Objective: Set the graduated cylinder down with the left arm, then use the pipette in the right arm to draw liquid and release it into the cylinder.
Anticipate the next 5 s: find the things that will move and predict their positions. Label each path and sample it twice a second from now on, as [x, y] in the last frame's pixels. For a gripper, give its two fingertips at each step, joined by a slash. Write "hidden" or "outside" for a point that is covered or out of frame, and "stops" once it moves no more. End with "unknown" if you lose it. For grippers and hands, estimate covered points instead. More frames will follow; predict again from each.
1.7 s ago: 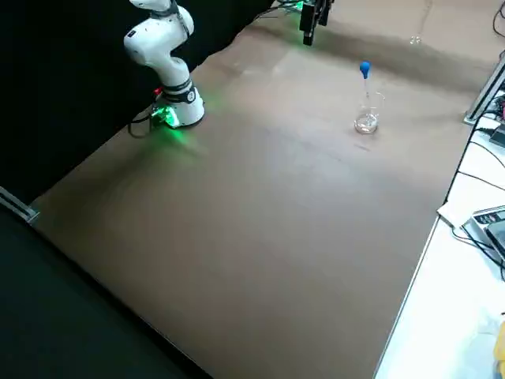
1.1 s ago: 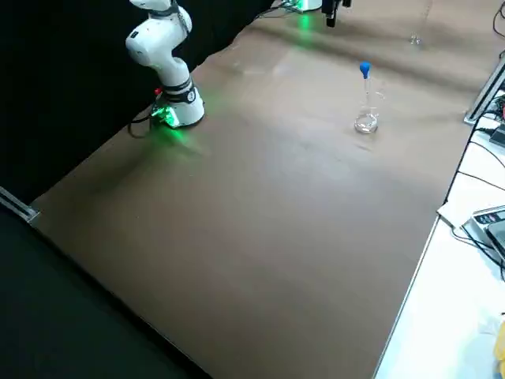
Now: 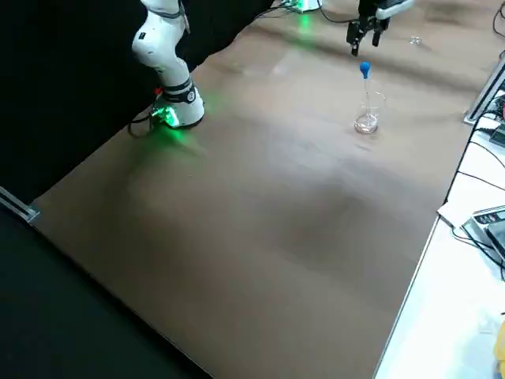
left black gripper: [354, 55]/[375, 45] [356, 60]/[375, 51] [358, 64]/[374, 58] [359, 68]/[374, 63] [360, 68]/[372, 65] [361, 69]/[371, 66] [361, 70]/[369, 67] stops
right black gripper: outside outside outside [412, 24]/[432, 28] [411, 27]/[429, 31] [410, 31]/[427, 35] [410, 34]/[423, 37] [412, 34]/[421, 36] [414, 33]/[421, 35] [414, 33]/[422, 35] [411, 38]/[419, 40]

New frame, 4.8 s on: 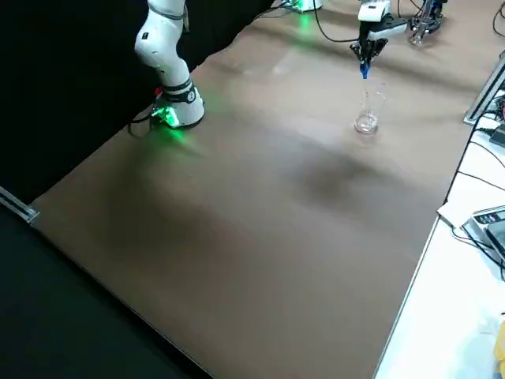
clear graduated cylinder: [424, 19] [415, 30] [406, 41] [399, 48] [393, 52] [389, 55] stops
right black gripper: [414, 33]/[422, 35] [405, 45]/[414, 47] [396, 58]/[405, 60] [390, 65]/[398, 67] [384, 69]/[393, 71] [379, 72]/[388, 74] [378, 73]/[387, 75] [377, 73]/[386, 76] [375, 74]/[387, 77] [374, 75]/[390, 78] [374, 75]/[394, 80]

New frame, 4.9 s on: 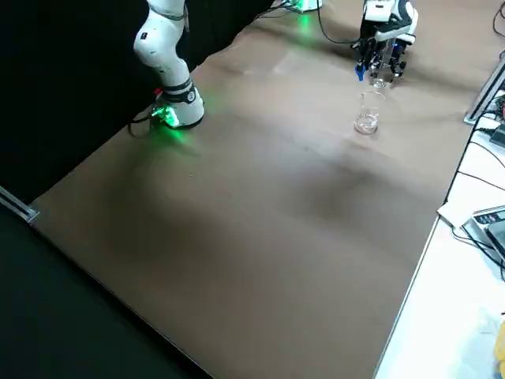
glass pipette with blue bulb: [362, 96] [362, 94] [365, 89] [368, 81] [372, 74] [374, 65] [376, 55] [377, 45] [380, 34] [382, 22] [383, 16]
left black gripper: [357, 72]/[364, 69] [358, 71]/[364, 68] [361, 65]/[367, 63] [366, 57]/[372, 54] [371, 49]/[377, 46] [373, 39]/[379, 36] [374, 28]/[379, 25] [376, 17]/[380, 14] outside outside outside
right black gripper: [372, 76]/[392, 80] [384, 73]/[403, 78] [395, 60]/[414, 66] [406, 42]/[425, 49] [418, 23]/[435, 31] outside outside outside outside outside outside

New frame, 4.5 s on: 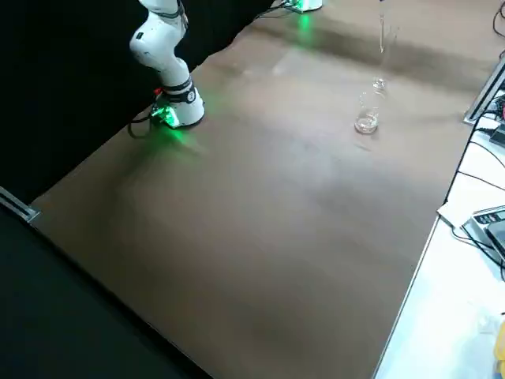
glass pipette with blue bulb: [382, 23] [383, 16] [385, 11] [388, 8] [394, 7] [398, 6] [397, 6] [395, 8] stops

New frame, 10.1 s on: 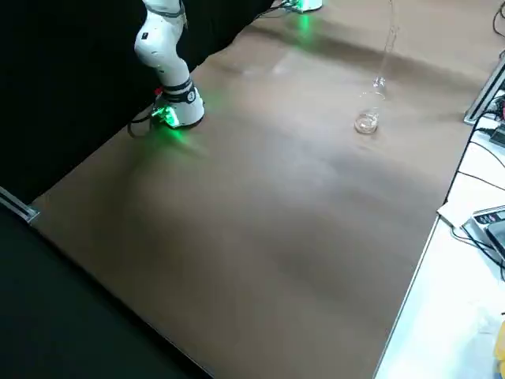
glass pipette with blue bulb: [393, 11] [393, 11] [394, 11] [394, 10] [395, 8] [392, 14] [386, 29] [379, 44] [376, 59] [373, 75] [370, 90]
left black gripper: outside outside outside outside outside outside outside [377, 19]/[382, 20] [375, 32]/[380, 33] [372, 48]/[377, 49] [370, 63]/[374, 65]

